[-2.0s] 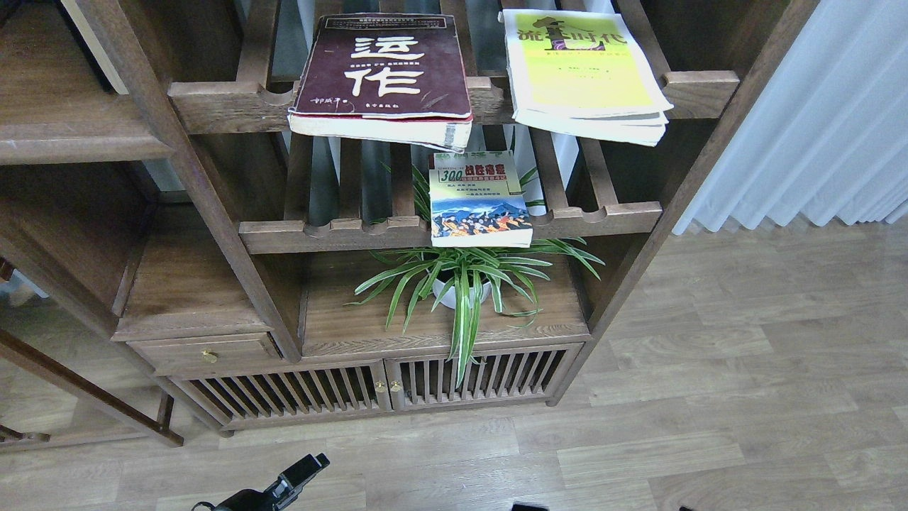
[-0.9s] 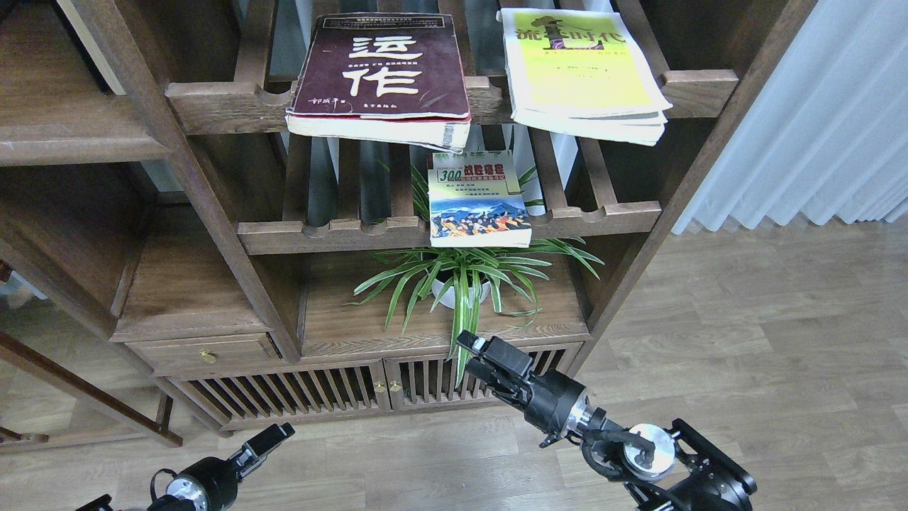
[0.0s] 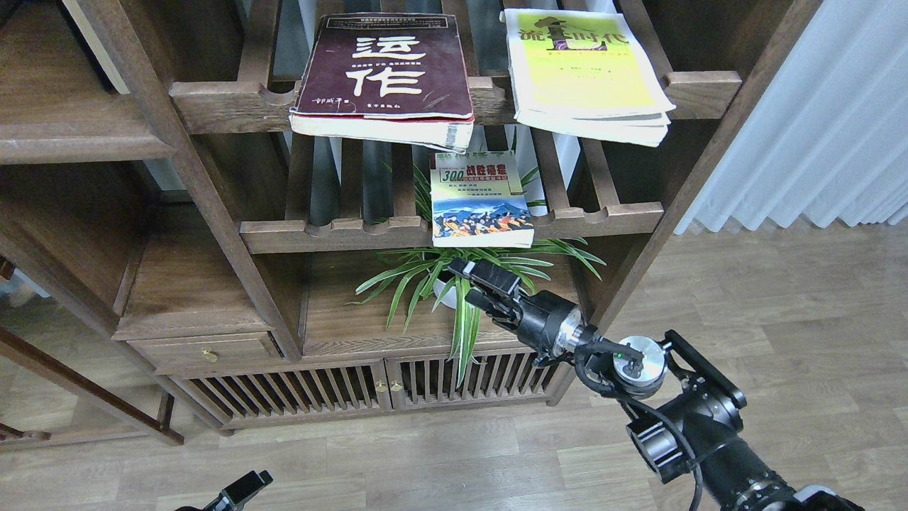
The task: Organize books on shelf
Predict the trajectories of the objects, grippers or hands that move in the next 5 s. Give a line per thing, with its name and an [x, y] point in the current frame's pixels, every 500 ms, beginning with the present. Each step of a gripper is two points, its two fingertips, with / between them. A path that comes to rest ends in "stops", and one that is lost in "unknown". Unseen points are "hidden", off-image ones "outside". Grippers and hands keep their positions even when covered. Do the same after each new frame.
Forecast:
small book with blue mountain cover and 300 title: [480, 199] [480, 199] [480, 199] [473, 186] [533, 206] [496, 304] [450, 348] [450, 372] [448, 373] [445, 364] [443, 359]
robot's left gripper: [242, 484]/outside [242, 486]/outside [239, 485]/outside [241, 485]/outside [262, 485]/outside [255, 454]/[295, 490] [323, 397]/[367, 428] [342, 390]/[388, 425] [403, 356]/[450, 389] [402, 361]/[448, 395] [421, 356]/[439, 369]
robot's right gripper: [480, 228]/[446, 273] [501, 219]/[467, 256] [499, 212]/[478, 234] [482, 209]/[481, 210] [541, 231]/[539, 233] [512, 348]/[510, 350] [464, 382]/[463, 383] [463, 406]/[462, 408] [459, 402]/[457, 404] [457, 391]/[456, 393] [454, 388]/[452, 390]

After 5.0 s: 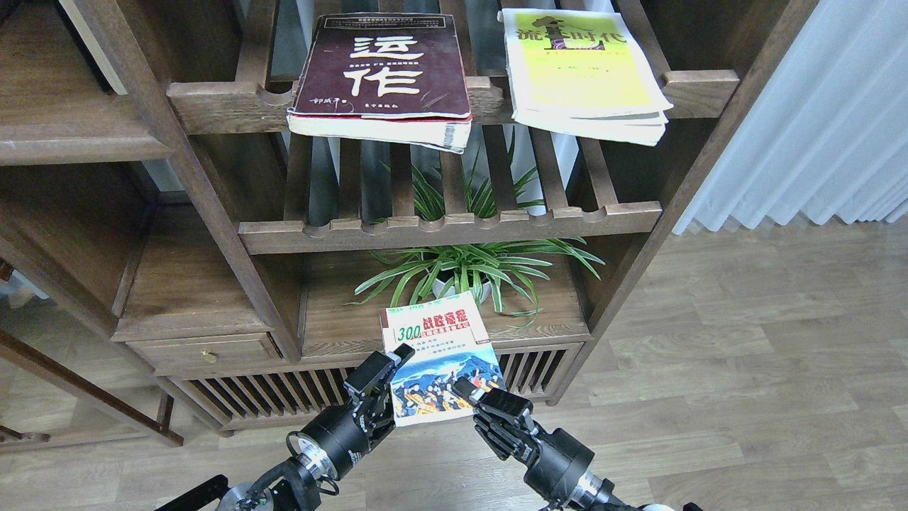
small book with blue mountain cover and 300 title: [443, 359] [448, 365] [318, 358] [188, 350] [52, 290] [8, 146] hidden [10, 49] [23, 37] [35, 24] [51, 52]
robot's left gripper: [421, 356]/[439, 370] [432, 361]/[432, 361] [427, 366]/[427, 366] [249, 403]/[249, 404] [47, 295]/[47, 296] outside outside outside outside outside outside
robot's right gripper: [454, 388]/[452, 390] [462, 380]/[444, 400] [471, 388]/[433, 437] [479, 399]/[443, 446] [469, 393]/[435, 442] [468, 387]/[435, 436] stops

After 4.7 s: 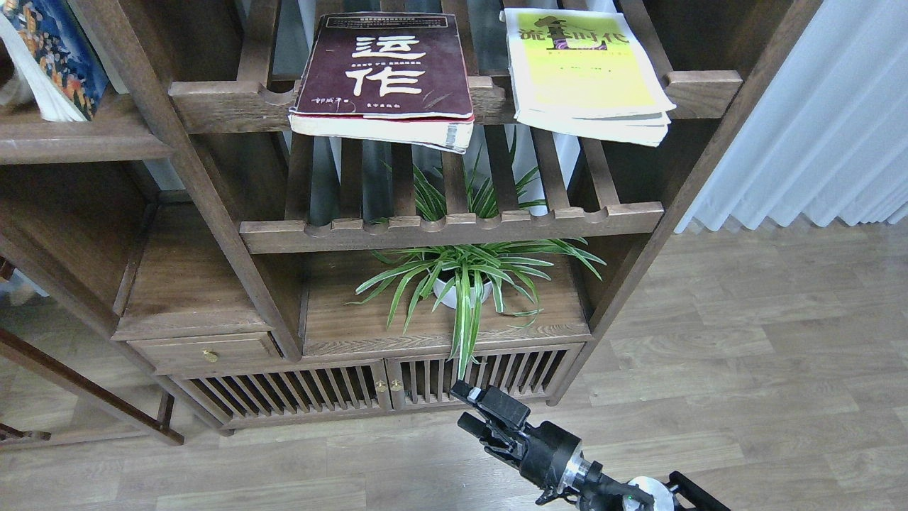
yellow-green book: [585, 72] [585, 72] [585, 72] [585, 72] [585, 72] [585, 72] [592, 65] [601, 56] [623, 45] [679, 67] [674, 193]
robot's left gripper: outside outside outside outside [7, 267]/[34, 333] [229, 415]/[254, 470] [243, 439]/[268, 495] [239, 453]/[265, 509] [241, 457]/outside [233, 458]/outside [261, 442]/[292, 494]
robot's right gripper: [473, 382]/[439, 429] [473, 382]/[439, 430] [474, 382]/[440, 430] [487, 369]/[451, 414] [505, 328]/[465, 368] [567, 199]/[515, 239] [625, 107]/[564, 149] [620, 59]/[570, 95] [624, 59]/[622, 60] [723, 91]/[723, 91] [672, 295]/[672, 295]

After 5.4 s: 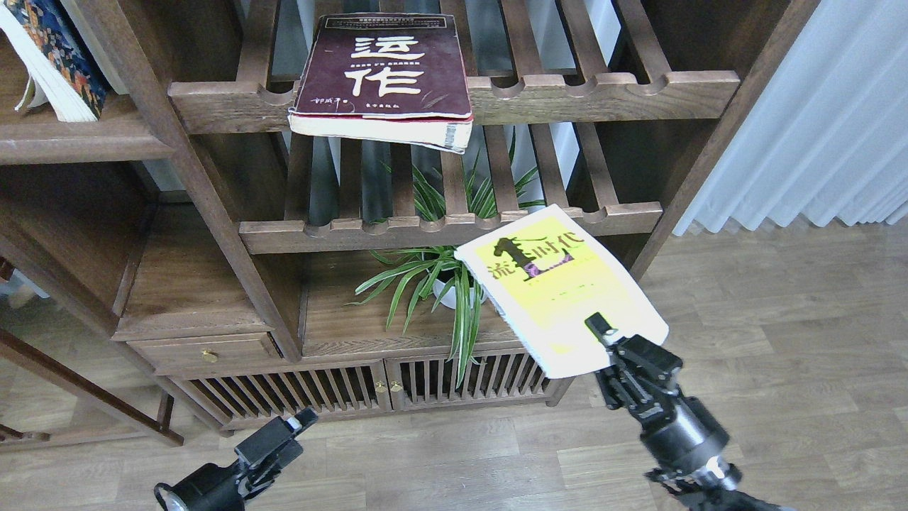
small book with blue mountain cover and 300 title: [54, 54] [54, 54] [54, 54] [54, 54] [54, 54] [54, 54] [54, 54] [54, 54] [54, 54] [42, 52] [30, 52]
yellow-green book: [562, 291] [485, 310] [450, 316] [444, 321] [458, 313] [441, 306] [341, 309] [190, 323] [79, 258] hidden hidden
robot's left gripper: [313, 404]/[353, 454] [344, 371]/[391, 421] [378, 318]/[429, 363] [420, 296]/[472, 337] [457, 301]/[466, 307] [421, 315]/[421, 315] [328, 330]/[328, 331] [184, 354]/[184, 355] [67, 271]/[68, 273] outside outside
robot's right gripper: [555, 320]/[555, 320] [477, 324]/[477, 324] [465, 334]/[465, 334] [456, 339]/[456, 339] [451, 341]/[451, 342] [469, 330]/[431, 370] [467, 364]/[425, 417] [464, 368]/[425, 419] [462, 362]/[423, 414] stops

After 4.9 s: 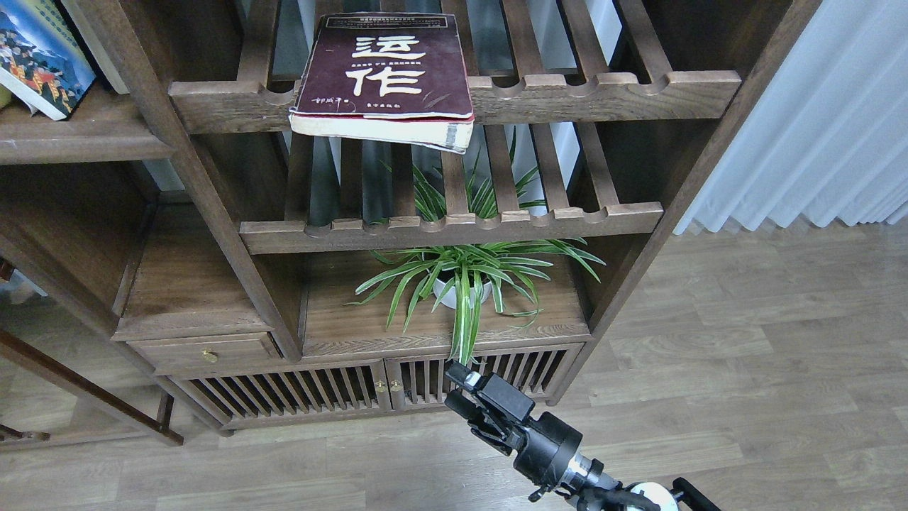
yellow-green book: hidden hidden hidden [4, 31] [27, 31] [42, 41] [50, 43] stops
robot's left gripper: outside outside outside outside outside outside outside [43, 196]/[45, 273] [244, 357]/[248, 425] [270, 421]/[278, 488] [258, 432]/[268, 499]
robot's right gripper: [465, 359]/[426, 410] [464, 361]/[425, 412] [464, 364]/[426, 416] [466, 364]/[427, 415] [466, 362]/[427, 413] [467, 365]/[428, 416] [468, 368]/[429, 418] [487, 339]/[445, 386] [500, 256]/[452, 304] [471, 159]/[421, 219] [454, 119]/[408, 182]

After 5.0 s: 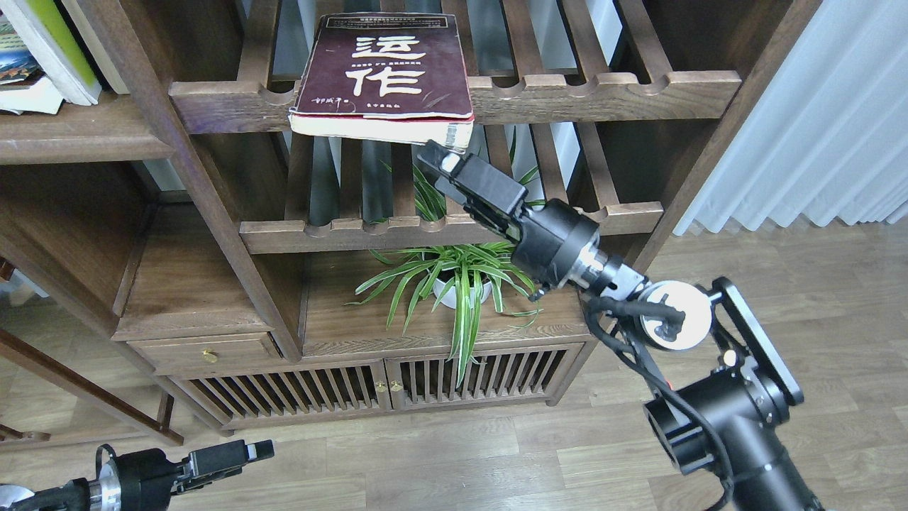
maroon book with white characters: [383, 77] [383, 77] [383, 77] [363, 72] [345, 65] [345, 129] [346, 193] [341, 217] [368, 214] [362, 235] [354, 256]
robot's left gripper: [258, 433]/[267, 500] [249, 439]/[260, 505] [244, 437]/[255, 503] [235, 438]/[246, 503] [226, 429]/[239, 493] [241, 376]/[269, 430] [248, 218]/[302, 258] [283, 177]/[338, 219] [338, 201]/[391, 246] [306, 248]/[362, 289] [302, 218]/[364, 253]
robot's right gripper: [453, 114]/[408, 178] [458, 88]/[413, 149] [456, 62]/[416, 116] [423, 63]/[399, 99] [391, 67]/[390, 68] [425, 141]/[425, 141] [400, 218]/[400, 218] [391, 228]/[391, 228] [391, 227]/[391, 228] [393, 231]/[393, 232] [382, 270]/[382, 271]

